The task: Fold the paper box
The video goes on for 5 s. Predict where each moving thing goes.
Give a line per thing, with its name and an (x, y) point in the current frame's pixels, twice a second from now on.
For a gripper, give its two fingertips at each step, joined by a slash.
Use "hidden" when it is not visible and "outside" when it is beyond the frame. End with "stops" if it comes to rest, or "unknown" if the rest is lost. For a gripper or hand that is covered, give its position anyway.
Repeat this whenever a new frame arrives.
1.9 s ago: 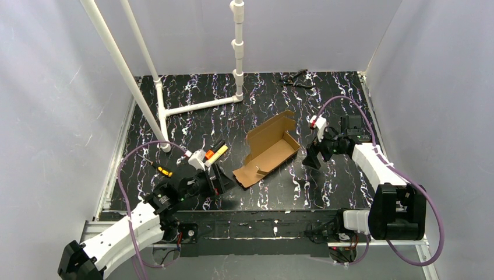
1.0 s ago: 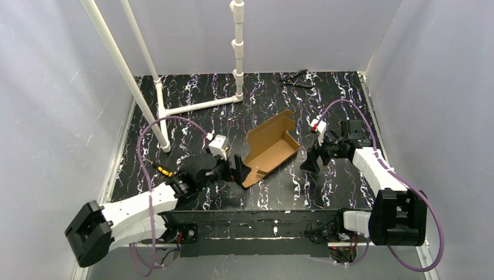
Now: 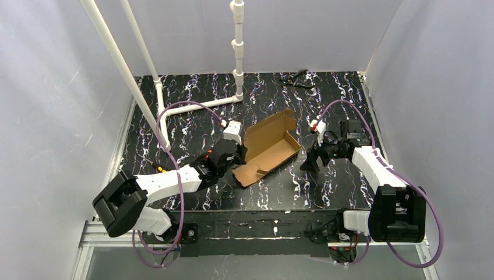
brown cardboard box: (268, 149) (267, 154) (269, 158) (268, 159) (270, 161) (270, 160) (271, 161) (272, 164) (272, 163) (272, 160) (272, 157)
robot's left gripper: (246, 147)/(247, 148) (246, 149)/(247, 149) (249, 152)/(250, 152) (248, 152)/(249, 153) (249, 155)/(250, 156) (249, 154)/(250, 155) (236, 149)/(241, 152) (212, 163)/(230, 167) (222, 169)/(233, 169) (226, 160)/(237, 161) (234, 158)/(238, 158)
robot's right gripper: (300, 167)/(308, 153) (302, 149)/(308, 133) (284, 150)/(281, 130) (280, 145)/(274, 125) (279, 145)/(274, 127) (275, 140)/(273, 137) (273, 145)/(273, 145) (277, 151)/(277, 151) (276, 149)/(276, 149) (276, 145)/(276, 137) (276, 141)/(277, 134)

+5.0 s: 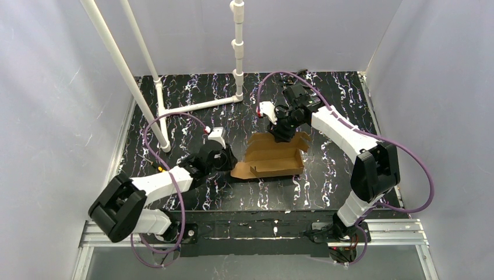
robot's left gripper: (232, 159)/(236, 159) (239, 155)/(242, 155) (240, 154)/(243, 153) (237, 153)/(239, 153) (245, 158)/(246, 158) (250, 162)/(251, 162) (250, 164)/(251, 164) (250, 165)/(251, 164) (248, 165)/(250, 164) (249, 163)/(251, 162) (251, 157)/(253, 156)
robot's right gripper: (276, 141)/(277, 133) (275, 141)/(275, 138) (274, 142)/(274, 142) (274, 144)/(274, 144) (274, 144)/(274, 144) (273, 147)/(273, 147) (273, 146)/(273, 146) (274, 152)/(274, 152) (275, 151)/(275, 151) (274, 155)/(274, 155) (273, 156)/(273, 156)

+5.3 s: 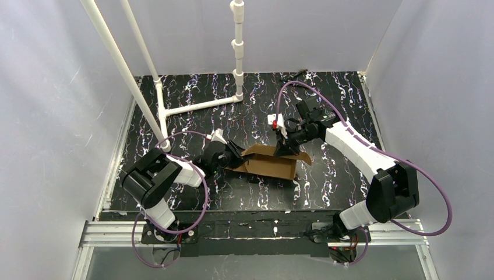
robot's left gripper: (251, 154)/(253, 153) (252, 152)/(253, 150) (237, 163)/(239, 161) (242, 168)/(244, 166) (252, 169)/(254, 168) (233, 168)/(240, 166) (216, 180)/(231, 173) (222, 175)/(233, 168) (228, 172)/(231, 170) (233, 167)/(233, 167) (233, 165)/(234, 165)
robot's right gripper: (273, 156)/(273, 156) (274, 150)/(274, 150) (278, 146)/(278, 146) (277, 150)/(277, 150) (276, 150)/(276, 150) (278, 146)/(278, 146) (276, 145)/(276, 145) (275, 145)/(275, 145) (274, 145)/(274, 145) (275, 140)/(275, 139) (274, 138)/(275, 136)

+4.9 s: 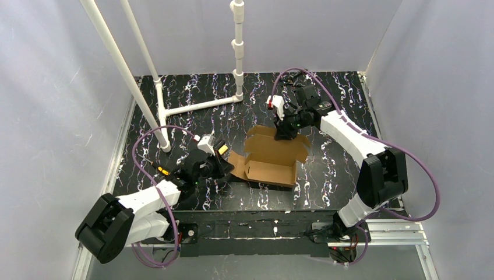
robot's left gripper: (233, 165)/(233, 165) (236, 162)/(237, 162) (241, 161)/(242, 161) (242, 163)/(248, 163) (238, 162)/(248, 160) (242, 160)/(247, 157) (243, 162)/(245, 162) (238, 162)/(241, 161) (231, 162)/(237, 162) (227, 164)/(240, 163) (232, 166)/(243, 164)

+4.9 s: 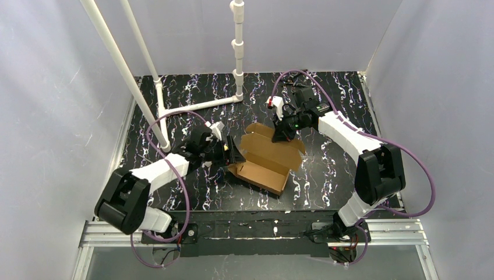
robot's left gripper: (232, 163)/(245, 160) (219, 163)/(229, 158) (221, 167)/(228, 160) (232, 165)/(239, 158) (237, 166)/(243, 160) (239, 167)/(246, 162) (238, 167)/(244, 165) (239, 168)/(241, 168) (237, 165)/(239, 165) (235, 162)/(241, 161) (236, 159)/(244, 158)
robot's right gripper: (272, 140)/(272, 140) (272, 142)/(272, 142) (271, 141)/(271, 141) (270, 142)/(270, 142) (269, 143)/(269, 143) (267, 143)/(267, 143) (264, 142)/(264, 142) (264, 143)/(264, 143) (261, 150)/(262, 146) (266, 145)/(269, 140) (267, 141)/(268, 139)

